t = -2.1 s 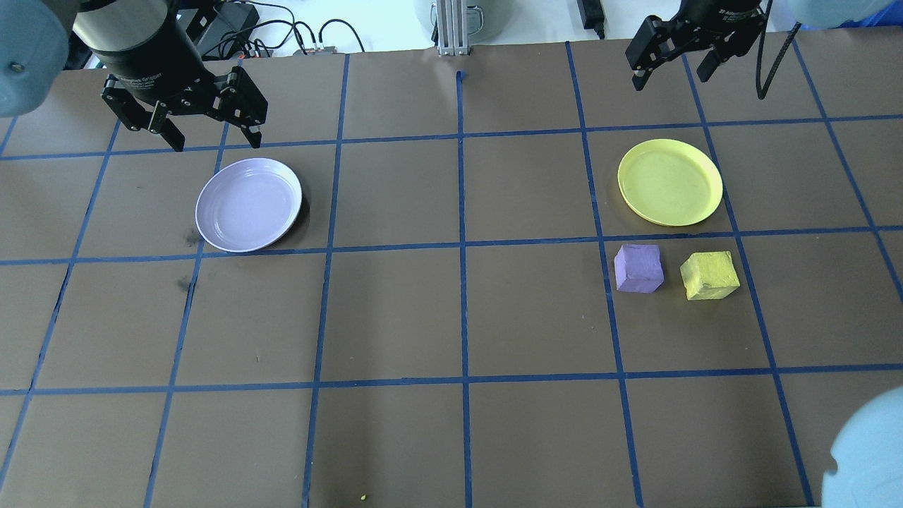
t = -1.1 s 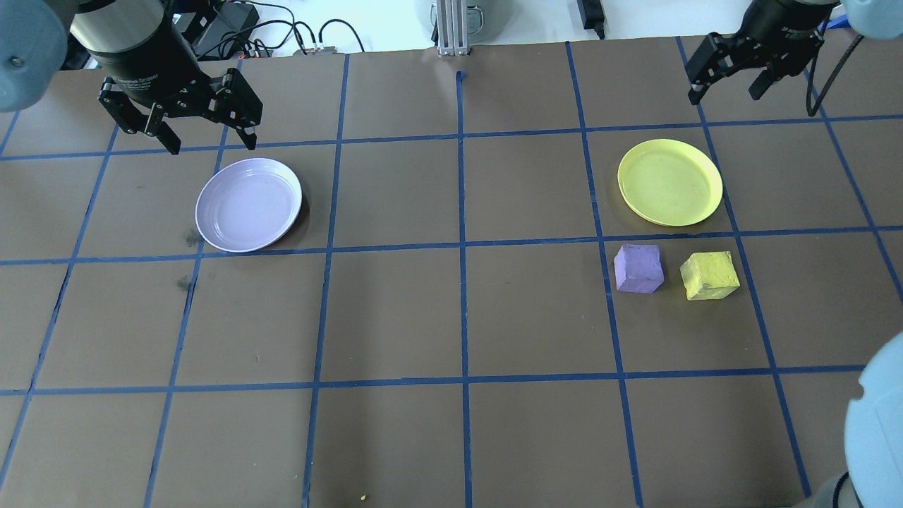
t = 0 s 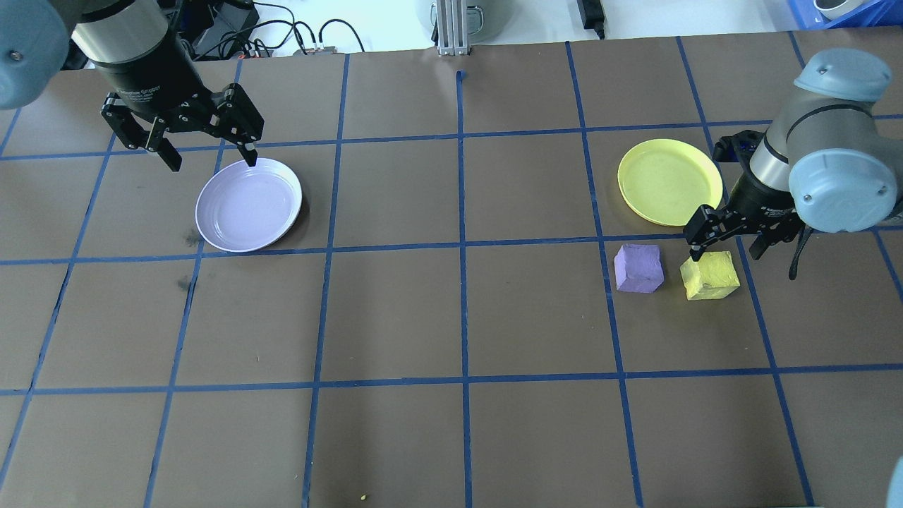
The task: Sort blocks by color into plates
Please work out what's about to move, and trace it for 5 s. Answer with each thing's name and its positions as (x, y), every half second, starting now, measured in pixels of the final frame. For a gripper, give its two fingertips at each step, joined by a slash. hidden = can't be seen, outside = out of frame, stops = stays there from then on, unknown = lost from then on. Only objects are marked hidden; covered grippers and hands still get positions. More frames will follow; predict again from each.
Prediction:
yellow block: (710, 275) (710, 275) (710, 275) (717, 267) (733, 244) (723, 188) (702, 170) (681, 174) stops
robot's right gripper: (695, 261)/(751, 260) (691, 272)/(746, 271) (704, 279)/(726, 279) (713, 281)/(718, 281) (731, 252)/(734, 252) (726, 179)/(730, 179) (683, 167)/(696, 166) (656, 174)/(706, 173) (660, 158)/(713, 156) (624, 179)/(682, 180) (608, 230)/(664, 232)

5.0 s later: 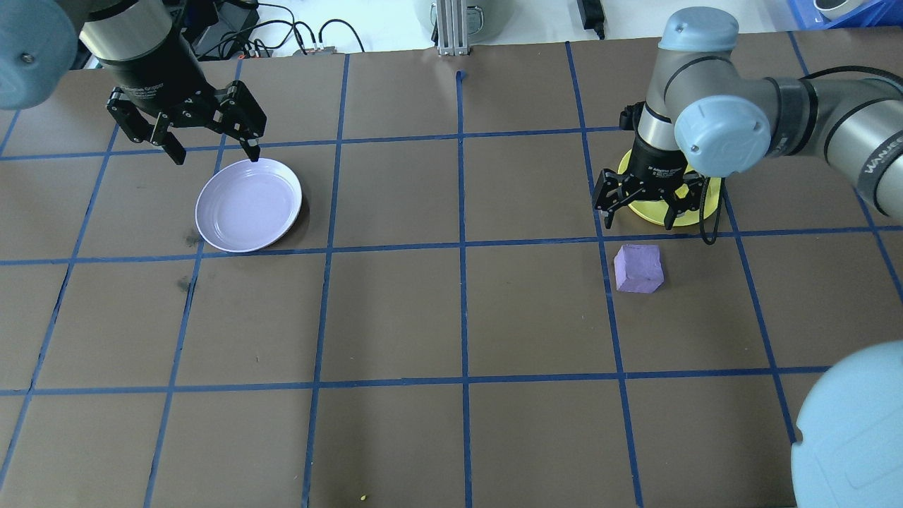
purple block: (639, 268) (639, 268) (639, 268) (631, 255) (592, 196) (473, 209) (391, 258) (392, 276) stops
robot's left gripper: (184, 159)/(254, 157) (184, 157)/(253, 156) (177, 165)/(250, 165) (181, 158)/(251, 157) (186, 154)/(255, 153) (185, 156)/(254, 155) (173, 163)/(245, 164) (157, 169)/(231, 172) (175, 168)/(245, 172) (253, 162)/(313, 167) (311, 177)/(357, 196)
robot's right gripper: (609, 226)/(665, 228) (607, 258)/(662, 260) (629, 287)/(637, 287) (631, 270)/(631, 270) (596, 202)/(596, 202) (472, 216)/(472, 216) (378, 264)/(386, 268) (363, 270)/(404, 298) (368, 240)/(410, 270) (458, 197)/(513, 212) (582, 165)/(648, 161)

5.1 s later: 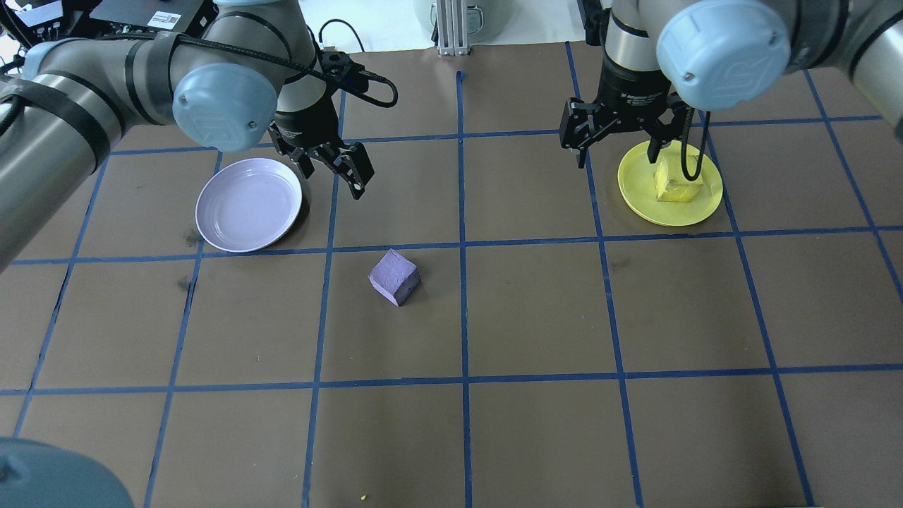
purple block: (395, 277) (395, 277) (395, 277) (395, 277) (395, 277) (394, 276) (380, 265) (322, 225) (236, 167) (236, 187) (244, 198)
robot's left gripper: (315, 180)/(359, 201) (329, 206)/(366, 230) (344, 250)/(381, 275) (364, 264)/(401, 289) (376, 272)/(403, 290) (390, 284)/(390, 284) (376, 274)/(376, 274) (279, 185)/(279, 185) (230, 168)/(230, 168) (227, 189)/(236, 190) (214, 189)/(255, 195)
robot's right gripper: (592, 166)/(661, 161) (625, 191)/(705, 187) (639, 151)/(724, 145) (639, 146)/(724, 139) (634, 149)/(717, 142) stops

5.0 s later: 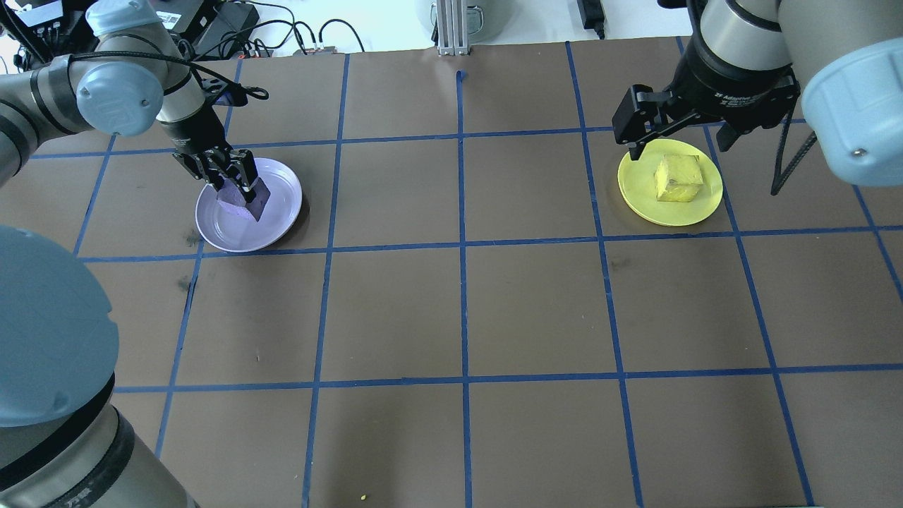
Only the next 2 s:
robot's left gripper: (215, 190)/(256, 197) (195, 163)/(241, 170) (174, 145)/(230, 145) (202, 133)/(266, 128) (209, 125)/(276, 120)

